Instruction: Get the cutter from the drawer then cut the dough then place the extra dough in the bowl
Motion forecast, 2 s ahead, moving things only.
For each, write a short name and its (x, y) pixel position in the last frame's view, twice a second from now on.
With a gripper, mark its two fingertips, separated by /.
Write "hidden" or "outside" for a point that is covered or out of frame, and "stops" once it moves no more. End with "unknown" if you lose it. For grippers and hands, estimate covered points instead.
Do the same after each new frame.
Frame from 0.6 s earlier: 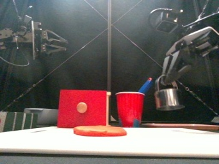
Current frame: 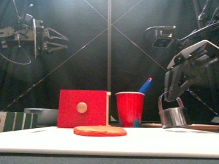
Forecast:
metal round cutter: (174, 113) (180, 117) stops
robot's left gripper: (63, 48)/(65, 38) (61, 53)/(65, 44) (68, 61)/(73, 53) (75, 79)/(79, 77) (83, 96)/(87, 98)
robot's right gripper: (170, 92)/(165, 94) (174, 88)/(164, 94) (134, 61)/(129, 70) (102, 74)/(102, 75) (85, 85)/(85, 86)

